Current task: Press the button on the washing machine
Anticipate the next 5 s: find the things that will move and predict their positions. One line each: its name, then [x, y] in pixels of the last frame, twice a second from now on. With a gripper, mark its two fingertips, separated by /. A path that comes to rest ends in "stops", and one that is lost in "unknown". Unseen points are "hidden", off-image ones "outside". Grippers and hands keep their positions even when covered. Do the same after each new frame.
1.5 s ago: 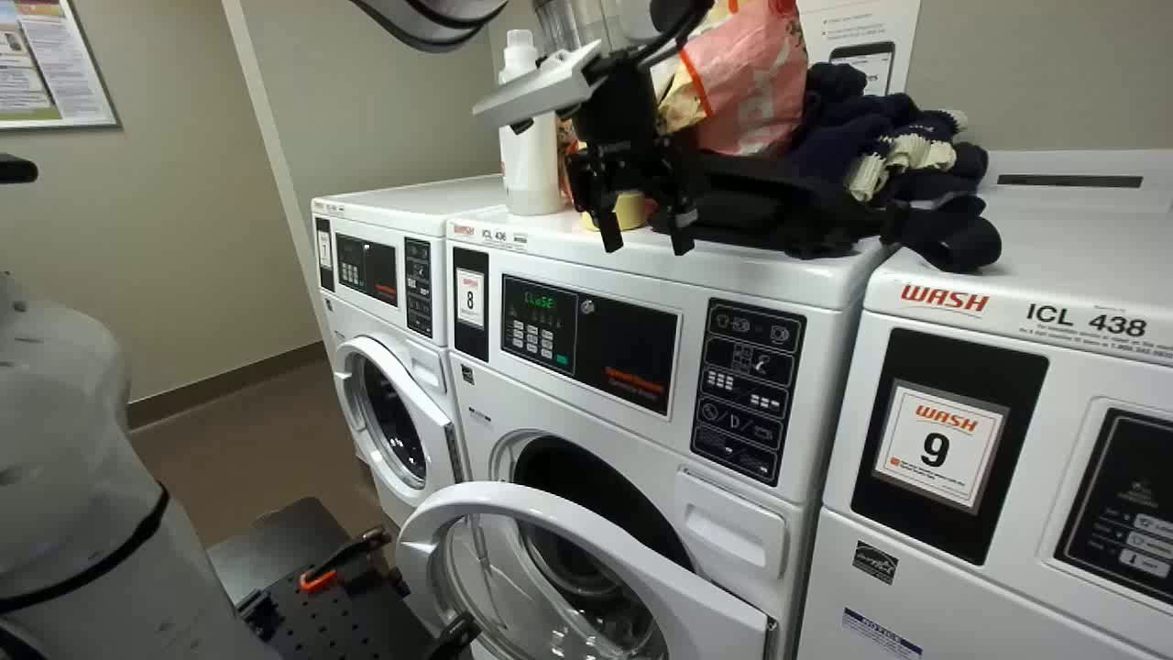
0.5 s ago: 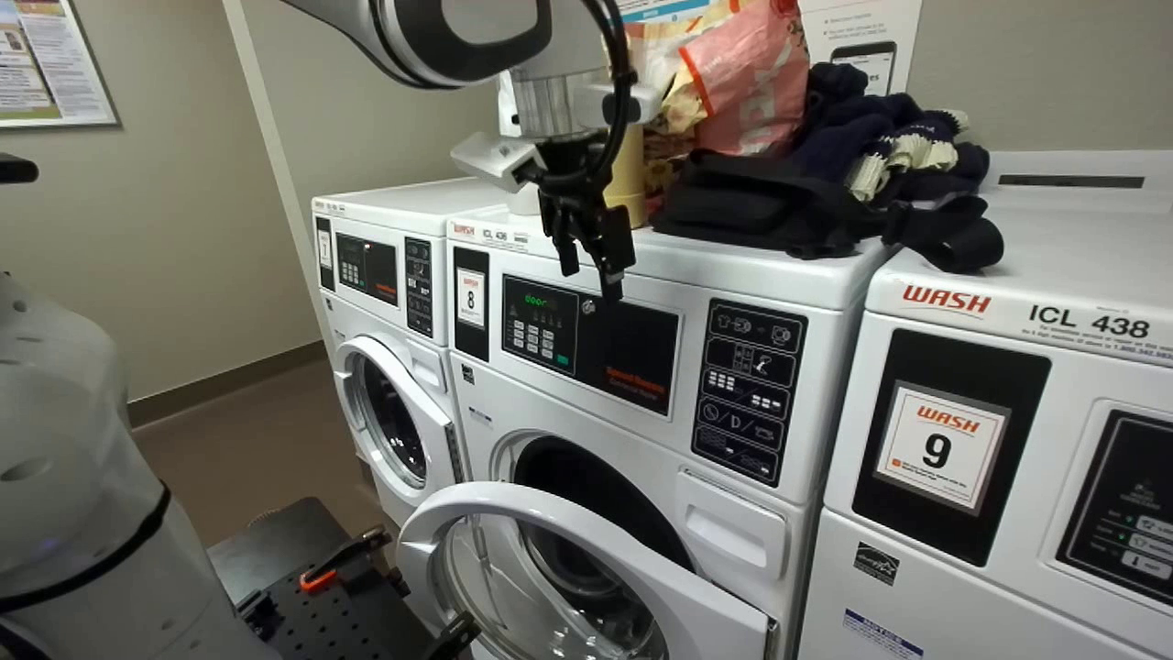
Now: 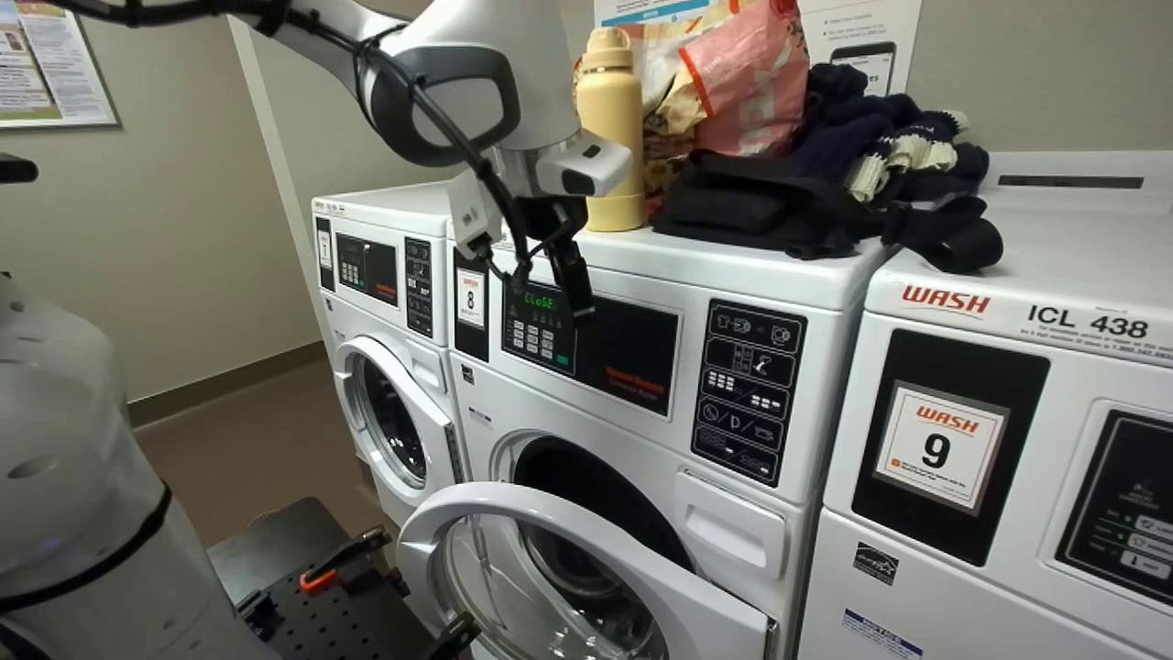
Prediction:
gripper: [583, 323]/[564, 284] [541, 339]/[532, 294] [536, 325]/[537, 277] [513, 324]/[523, 275] [488, 336]/[503, 287] [490, 353]/[508, 307] [494, 358]/[511, 320] [502, 345]/[506, 336] [514, 345]/[514, 345] [530, 348]/[530, 348] [540, 344]/[540, 344]

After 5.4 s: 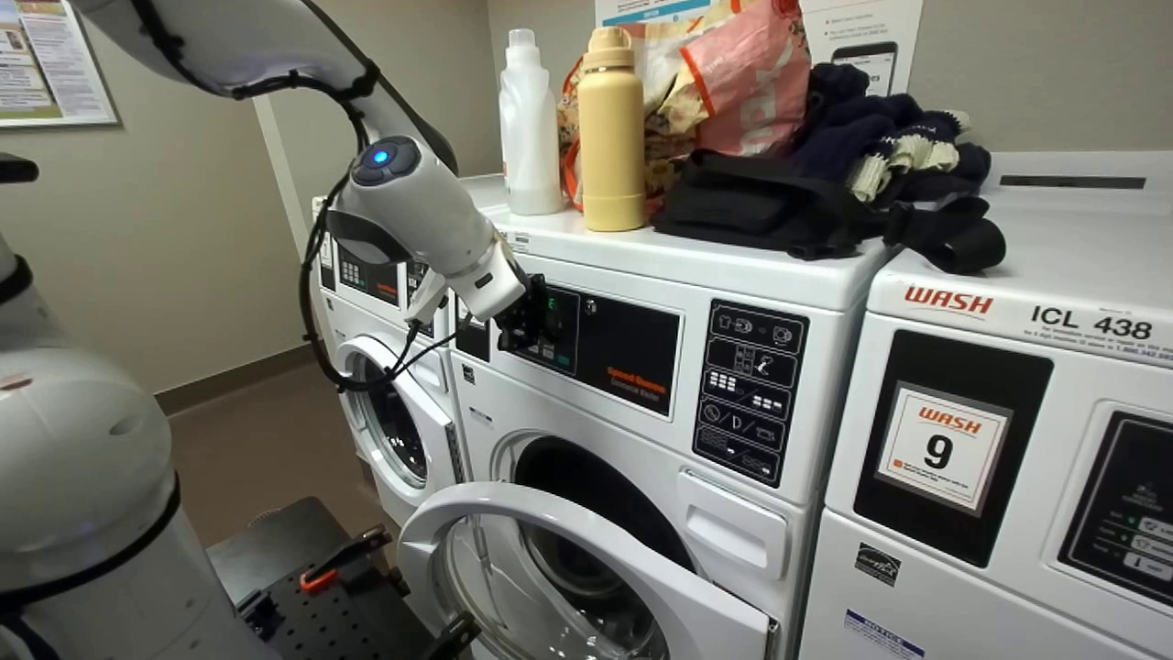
gripper: [549, 344]/[549, 343] [549, 344]/[549, 344] [548, 344]/[548, 344] [540, 368]/[540, 368] [540, 359]/[540, 359] [536, 331]/[536, 330] [531, 335]/[531, 335] [539, 351]/[539, 350] stops

